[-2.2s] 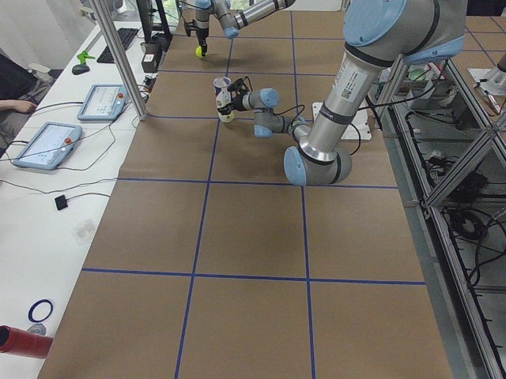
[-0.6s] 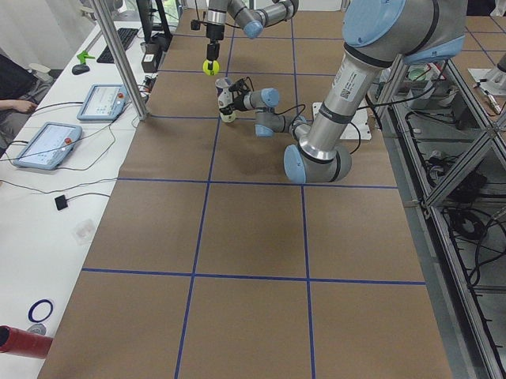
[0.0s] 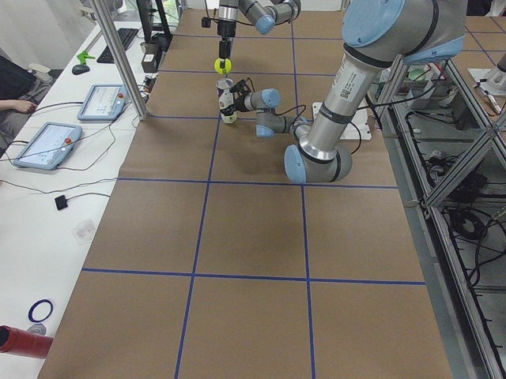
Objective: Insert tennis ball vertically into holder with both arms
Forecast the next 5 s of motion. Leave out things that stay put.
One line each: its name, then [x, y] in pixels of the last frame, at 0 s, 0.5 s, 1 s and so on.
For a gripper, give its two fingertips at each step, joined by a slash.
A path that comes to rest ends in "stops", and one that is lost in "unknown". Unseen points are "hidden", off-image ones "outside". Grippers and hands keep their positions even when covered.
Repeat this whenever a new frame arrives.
yellow tennis ball: [223, 66] [225, 70] [227, 73] [227, 85] [227, 98] [227, 101] stops
robot's left gripper: [222, 111]/[231, 104] [222, 111]/[231, 104] [222, 111]/[231, 104] [222, 111]/[231, 103] [222, 111]/[231, 103] [222, 112]/[232, 103] [221, 112]/[233, 103] [222, 112]/[234, 103] [225, 117]/[236, 108] [232, 122]/[243, 112] [242, 128]/[255, 118]
robot's right gripper: [222, 69]/[224, 68] [225, 75]/[227, 73] [225, 77]/[227, 74] [224, 76]/[228, 72] [222, 70]/[226, 67] [219, 54]/[223, 52] [218, 49]/[220, 47] [216, 48]/[219, 45] [216, 47]/[219, 45] [217, 47]/[219, 44] [216, 41]/[218, 38]

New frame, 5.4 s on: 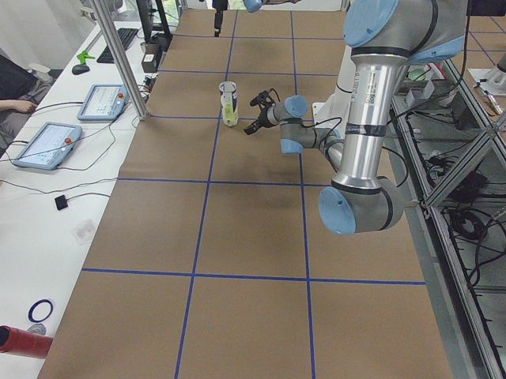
robot's left gripper: [242, 133]/[255, 122] [224, 150]/[235, 136] [208, 188]/[219, 170] [191, 217]/[201, 196] [187, 233]/[199, 210] [205, 267]/[213, 241] [203, 273]/[211, 246] [207, 264]/[214, 237] stops
robot's right gripper: [217, 35]/[218, 30] [227, 22]/[225, 15] [239, 15]/[235, 9] [243, 15]/[241, 9] [241, 12]/[239, 5] [242, 11]/[241, 4] [242, 11]/[241, 4] [241, 10]/[241, 4] [240, 7]/[240, 0] [243, 5]/outside [247, 4]/outside

